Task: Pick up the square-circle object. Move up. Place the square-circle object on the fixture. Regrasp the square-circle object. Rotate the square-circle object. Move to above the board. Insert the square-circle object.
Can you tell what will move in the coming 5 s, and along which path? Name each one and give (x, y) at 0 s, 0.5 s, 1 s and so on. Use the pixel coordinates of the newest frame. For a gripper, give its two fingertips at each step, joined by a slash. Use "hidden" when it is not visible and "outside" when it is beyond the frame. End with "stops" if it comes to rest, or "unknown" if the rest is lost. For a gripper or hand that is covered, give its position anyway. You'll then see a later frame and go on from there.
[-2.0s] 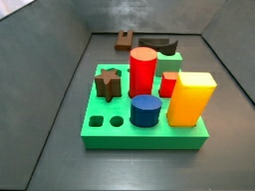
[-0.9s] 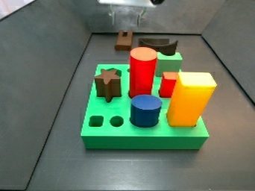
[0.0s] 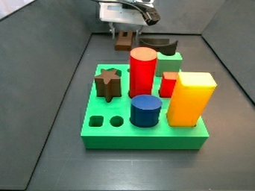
brown two-pronged square-circle block: (124, 40) (125, 41) (127, 39) (128, 37) (128, 26) (127, 11) (131, 4) (138, 9) (154, 5) (162, 3) (162, 2)
gripper: (136, 41)/(116, 39) (130, 42)/(122, 42) (132, 41)/(124, 41) (133, 39)/(124, 39) (133, 28)/(124, 28) (134, 13)/(124, 13) outside (142, 15)/(132, 16) (159, 6)/(147, 8) (169, 5)/(157, 7) (169, 5)/(156, 6)

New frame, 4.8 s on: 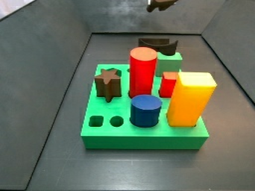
brown two-pronged square-circle block: (162, 2) (161, 3) (161, 23) (161, 36) (161, 38) (162, 41) stops
gripper: (169, 5)/(156, 6) (168, 9)/(156, 9) (165, 32)/(154, 31) (165, 44)/(154, 44) (170, 45)/(150, 44) (175, 32)/(150, 32) (178, 14)/(151, 13) (164, 15)/(137, 14) (147, 15)/(120, 14) (137, 40)/(112, 35) (134, 45)/(114, 35)

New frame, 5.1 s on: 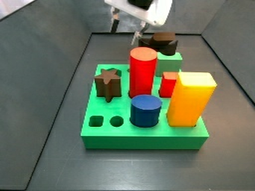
brown two-pronged square-circle block: (162, 41) (162, 41) (162, 41) (162, 41) (162, 41) (162, 41) (162, 41) (160, 38) (149, 22) (138, 7) (130, 3)
gripper: (134, 46)/(115, 34) (131, 47)/(119, 32) (128, 47)/(125, 28) (129, 47)/(129, 27) (138, 47)/(138, 27) (149, 48)/(148, 27) (156, 48)/(155, 27) (162, 48)/(161, 27) (156, 25)/(155, 16) (140, 4)/outside outside

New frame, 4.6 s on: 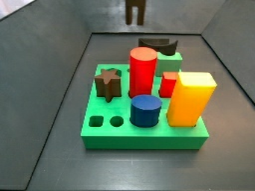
brown two-pronged square-circle block: (135, 4) (128, 3) (121, 3) (114, 2) (112, 2) (112, 3) (112, 3) (111, 8) (112, 27) (112, 30) (113, 34)
gripper: outside outside outside outside outside outside outside outside (119, 18)/(107, 17) (120, 26)/(109, 26) (120, 26)/(108, 26)

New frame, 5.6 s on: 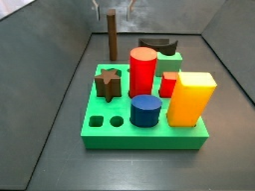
brown two-pronged square-circle block: (112, 35) (112, 35) (112, 35) (112, 35) (112, 35) (112, 35) (112, 35) (112, 35) (111, 35) (107, 22) (104, 8)
gripper: (128, 19)/(101, 19) (127, 0)/(99, 0) (126, 1)/outside (123, 2)/outside (119, 3)/outside (115, 4)/outside (111, 7)/outside (112, 26)/(113, 18) (112, 26)/(112, 22) (109, 10)/(109, 7) outside

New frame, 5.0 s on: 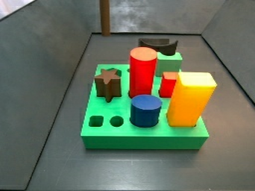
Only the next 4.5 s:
brown two-pronged square-circle block: (104, 8) (103, 0) (113, 0) (124, 0) (124, 0) (118, 0) (105, 16) (88, 44) (81, 63) (90, 70)
gripper: outside outside outside outside outside outside outside (90, 37)/(63, 35) (96, 59)/(71, 57) (106, 64)/(81, 61)

